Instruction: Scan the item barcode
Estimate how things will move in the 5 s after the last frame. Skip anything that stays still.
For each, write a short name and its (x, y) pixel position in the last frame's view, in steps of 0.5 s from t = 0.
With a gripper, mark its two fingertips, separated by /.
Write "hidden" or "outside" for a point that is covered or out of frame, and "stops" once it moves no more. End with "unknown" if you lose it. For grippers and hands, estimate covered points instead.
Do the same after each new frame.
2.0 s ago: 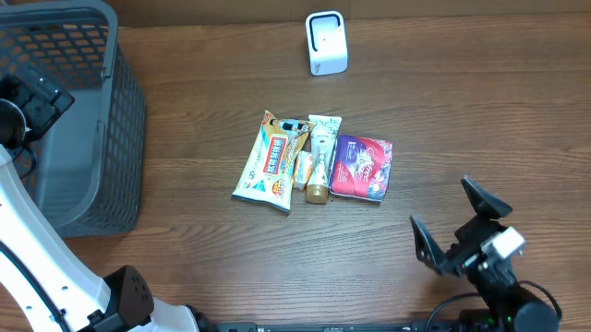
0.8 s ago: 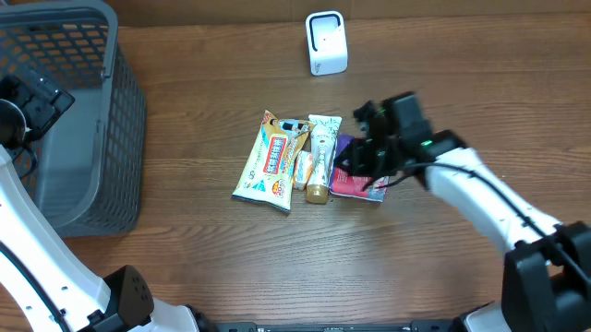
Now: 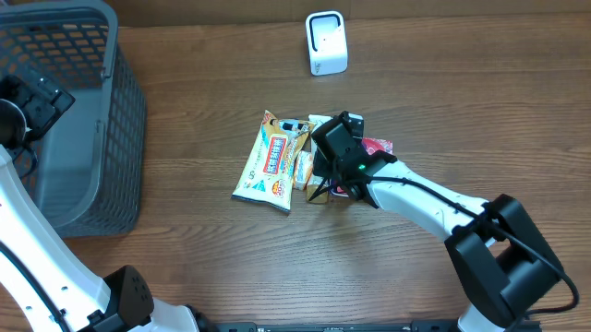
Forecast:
pink and purple pack: (361, 168) (361, 168) (361, 168) (361, 168) (364, 167) (339, 144) (353, 160) (377, 162) stops
white tube with gold cap: (320, 158) (294, 158) (289, 159) stops
yellow wipes packet: (272, 160) (251, 160) (244, 160) stops
small orange tissue pack: (302, 171) (278, 171) (268, 171) stops
robot's right gripper: (330, 157)/(330, 157) (299, 163)/(299, 163) (303, 147)/(326, 146) (333, 161)/(362, 155) (355, 161)/(355, 160) (333, 129)/(333, 129) (368, 142)/(372, 146) (422, 133)/(444, 147) (414, 131)/(442, 143) (361, 163)/(398, 157) (344, 183)/(376, 171)

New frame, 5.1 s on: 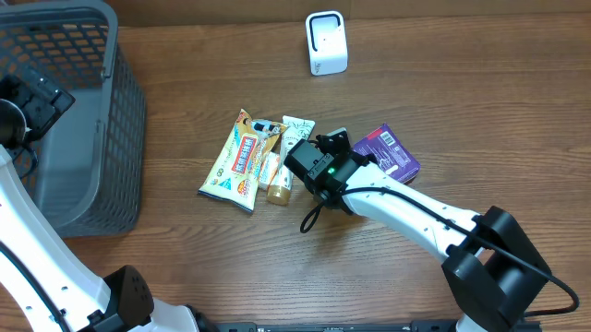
pink and purple pack: (380, 162) (383, 162) (380, 156) (366, 143) (354, 152) (358, 162) (373, 163) (369, 160) (359, 129) (346, 28) (328, 28)
robot's right gripper: (346, 182)/(376, 170) (354, 184)/(380, 175) (375, 174)/(396, 170) (378, 158)/(378, 158) (345, 131)/(345, 131) (386, 160)/(399, 172) (398, 136)/(427, 148) (379, 163)/(395, 169) (370, 127)/(370, 127) (360, 26)/(360, 26) (337, 33)/(337, 33)

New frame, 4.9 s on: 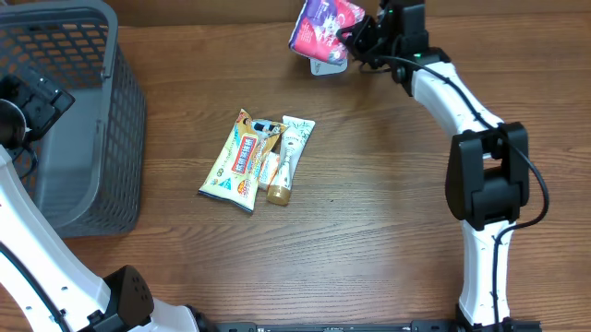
pink and purple pack: (325, 30) (338, 20) (422, 63) (507, 105) (589, 148) (589, 148) hidden (589, 148) stops
white tube with gold cap: (289, 160) (289, 160) (289, 160) (289, 160) (289, 160) (289, 160) (289, 160) (294, 157) (306, 152) (319, 147) (327, 133)
robot's right gripper: (339, 35)/(339, 35) (359, 22)/(359, 23) (560, 47)/(560, 47) outside outside outside (369, 75)/(403, 90) (290, 144)/(323, 147) (288, 162)/(309, 166) (320, 169)/(325, 170) (325, 137)/(328, 136)

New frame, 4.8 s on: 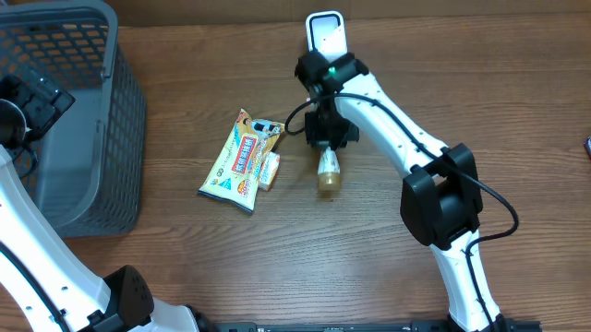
white tube with gold cap: (326, 144) (328, 116) (337, 73) (341, 42) (335, 33) (327, 30) (325, 25) (355, 22) (447, 20) hidden hidden
robot's right gripper: (325, 147)/(330, 147) (330, 122)/(334, 121) (334, 76)/(338, 75) (338, 38)/(341, 37) (332, 44)/(335, 43) (330, 28)/(334, 27) (323, 32)/(326, 31) (331, 35)/(335, 34) (520, 23)/(523, 25) outside outside

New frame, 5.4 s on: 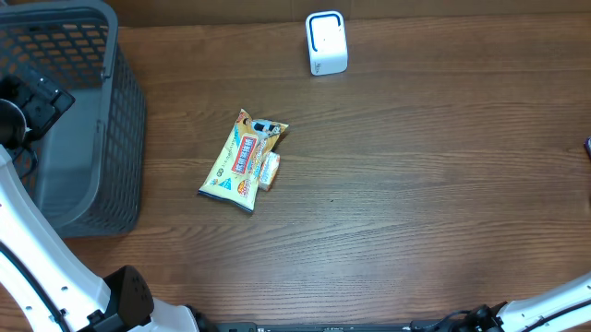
yellow wipes packet: (243, 160) (243, 160) (243, 160) (243, 160) (243, 160) (241, 160) (294, 129) (366, 132) (385, 146) (336, 172) (337, 172)
small orange tissue pack: (267, 171) (267, 171) (267, 171) (267, 171) (267, 171) (269, 171) (309, 174) (309, 174) (301, 180) (282, 191) (268, 199)
robot's right gripper: outside outside (456, 33)/(463, 63) (280, 116)/(316, 119) (253, 133)/(290, 135) (261, 137)/(265, 137) (317, 96)/(317, 96) (431, 63)/(431, 63) (407, 118)/(407, 118) (287, 169)/(325, 152) (308, 145)/(352, 128)

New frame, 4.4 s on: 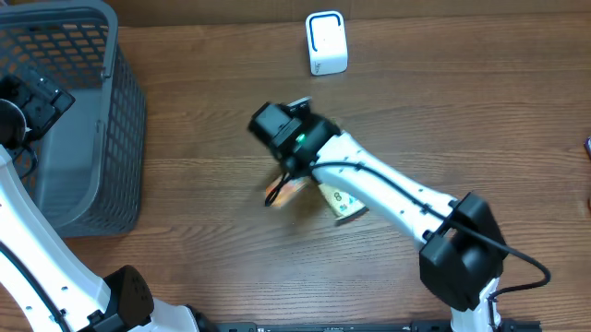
yellow wipes packet: (336, 172) (337, 172) (338, 172) (339, 172) (333, 170) (318, 167) (325, 174) (338, 179) (339, 178) (345, 178) (360, 179)
small orange tissue pack: (285, 190) (271, 198) (256, 205) stops
robot's right gripper: (298, 162)/(331, 148) (303, 144)/(348, 129) (298, 172)/(333, 147) (316, 162)/(338, 148) (337, 155)/(337, 155) (304, 131)/(304, 131) (335, 150)/(335, 150) (400, 135)/(422, 142) (337, 147)/(337, 147) (358, 157)/(358, 157) (409, 185)/(409, 185)

